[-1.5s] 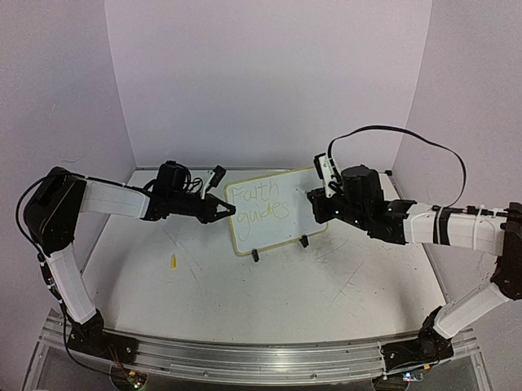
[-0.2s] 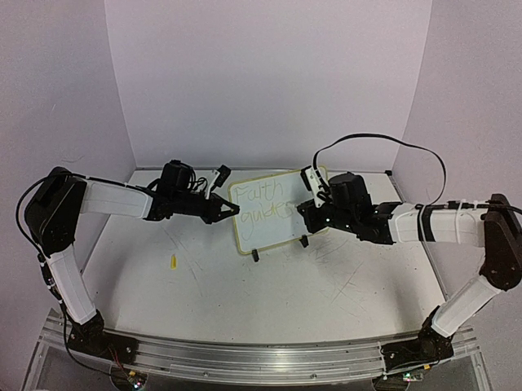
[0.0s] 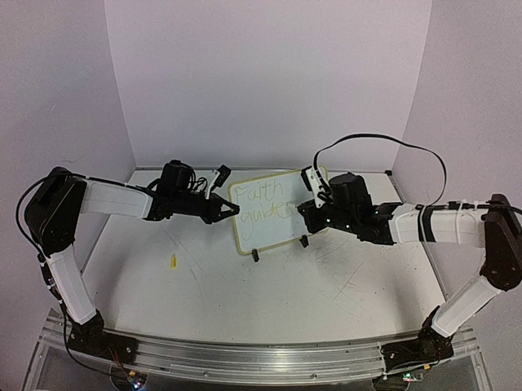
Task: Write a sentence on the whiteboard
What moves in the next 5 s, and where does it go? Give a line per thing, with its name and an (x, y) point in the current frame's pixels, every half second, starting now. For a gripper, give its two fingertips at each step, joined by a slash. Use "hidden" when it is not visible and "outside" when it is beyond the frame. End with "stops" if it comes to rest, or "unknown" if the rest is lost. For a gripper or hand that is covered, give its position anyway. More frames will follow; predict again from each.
white marker pen: (299, 208) (304, 206) (309, 203) (312, 204) (311, 206) (310, 208) (312, 211) (311, 212) (311, 203) (316, 200) (314, 197)
robot's right gripper: (300, 208)/(302, 207) (309, 205)/(311, 204) (312, 200)/(314, 200) (313, 204)/(315, 204) (311, 205)/(313, 204) (311, 208)/(313, 208) (314, 210)/(316, 210) (310, 215)/(313, 215) (314, 201)/(316, 200) (317, 201)/(319, 200) (314, 197)/(316, 197)

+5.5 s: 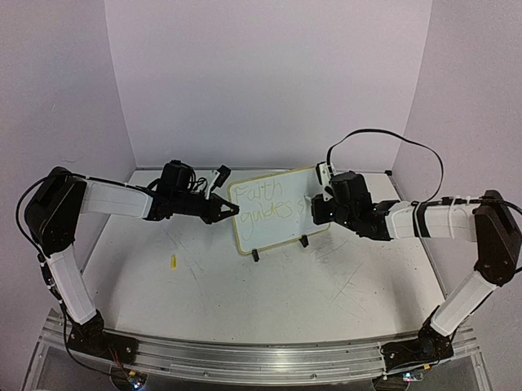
white marker pen: (313, 200) (314, 208) (315, 214) (315, 215) (316, 198) (315, 196) (313, 204) (318, 202) (323, 200) (320, 209) (324, 208)
robot's right gripper: (314, 201)/(316, 200) (315, 212)/(318, 212) (316, 214)/(318, 214) (317, 216)/(319, 215) (319, 191)/(321, 191) (313, 206)/(315, 205) (314, 204)/(316, 204) (318, 202)/(321, 202) (323, 204)/(325, 204) (320, 210)/(322, 209) (326, 208)/(328, 207)

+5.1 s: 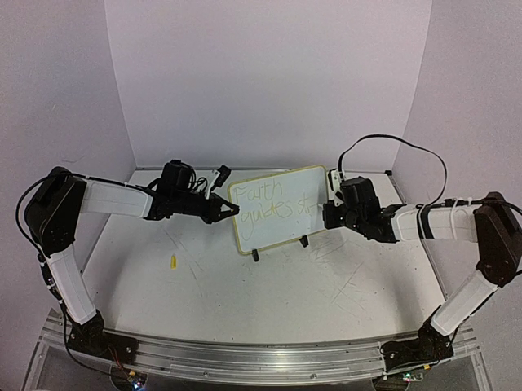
robot's right gripper: (327, 207)/(329, 207) (325, 205)/(327, 204) (321, 205)/(323, 205) (322, 210)/(324, 210) (328, 209)/(330, 209) (329, 202)/(331, 202) (326, 200)/(328, 199) (326, 201)/(328, 201) (327, 219)/(330, 218) (327, 199)/(329, 199) (326, 198)/(329, 198)

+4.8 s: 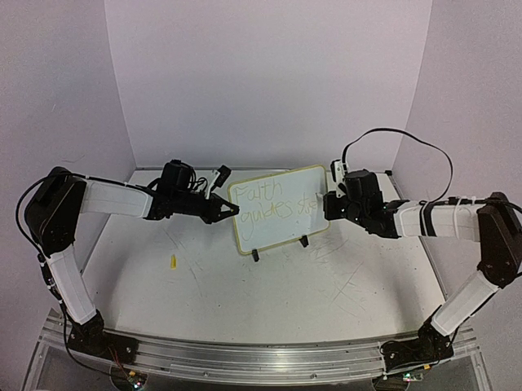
white marker pen: (325, 197) (325, 199) (325, 206) (326, 215) (326, 203) (327, 198) (327, 198) (328, 200) (328, 204) (334, 204) (332, 202)
robot's right gripper: (325, 198)/(328, 198) (327, 199)/(329, 199) (327, 208)/(329, 208) (327, 222)/(329, 222) (326, 200)/(328, 200) (327, 199)/(329, 199) (330, 198)/(332, 198) (330, 202)/(332, 201) (327, 208)/(329, 208) (335, 204)/(337, 204) (333, 202)/(336, 202)

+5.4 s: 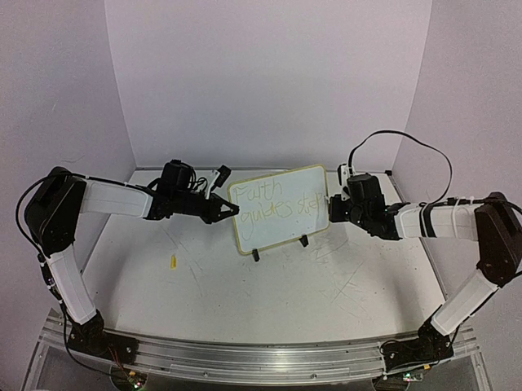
white marker pen: (331, 200) (329, 201) (329, 203) (329, 204) (331, 207) (329, 209) (347, 188) (359, 178) (350, 190) (340, 194) (339, 191)
robot's left gripper: (235, 210)/(236, 211) (235, 210)/(236, 211) (235, 210)/(236, 211) (235, 210)/(236, 211) (235, 210)/(236, 211) (235, 211)/(236, 211) (235, 210)/(236, 211) (225, 208)/(231, 212) (191, 199)/(208, 202) (160, 258)/(178, 253) (163, 263)/(176, 261)
robot's right gripper: (332, 201)/(334, 201) (330, 204)/(332, 204) (330, 205)/(332, 205) (332, 206)/(334, 206) (333, 209)/(335, 209) (330, 212)/(333, 212) (343, 195)/(345, 195) (361, 178)/(363, 178) (352, 188)/(354, 187) (337, 195)/(339, 195) (339, 191)/(341, 191)

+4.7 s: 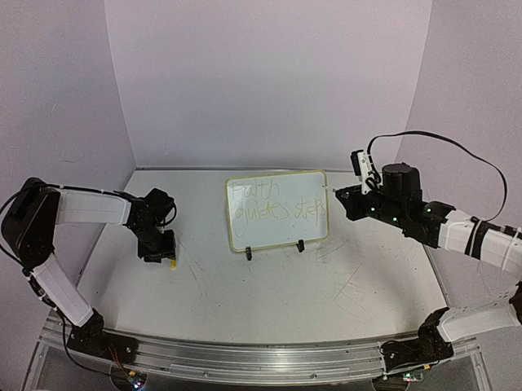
white marker pen: (338, 192) (339, 191) (339, 193) (333, 196) (305, 203) (268, 205) (249, 209) (243, 218) (239, 221) (234, 226) (227, 232)
yellow marker cap: (173, 261) (172, 263) (179, 264) (202, 258) (220, 238) (220, 224) hidden hidden hidden hidden hidden
robot's left gripper: (160, 260)/(174, 258) (164, 263)/(174, 262) (176, 262)/(180, 262) (202, 249)/(205, 250) (224, 226)/(226, 230) (218, 226)/(220, 229) (219, 225)/(221, 229) (220, 227)/(221, 231) (220, 228)/(222, 232) (219, 237)/(221, 240) (210, 247)/(211, 251)
robot's right gripper: (338, 193)/(340, 193) (339, 192)/(341, 191) (339, 193)/(341, 193) (340, 196)/(342, 195) (308, 210)/(309, 209) (266, 200)/(267, 200) (247, 212)/(249, 212) (244, 219)/(246, 219) (240, 221)/(242, 221) (231, 233)/(233, 233) (220, 245)/(222, 246)

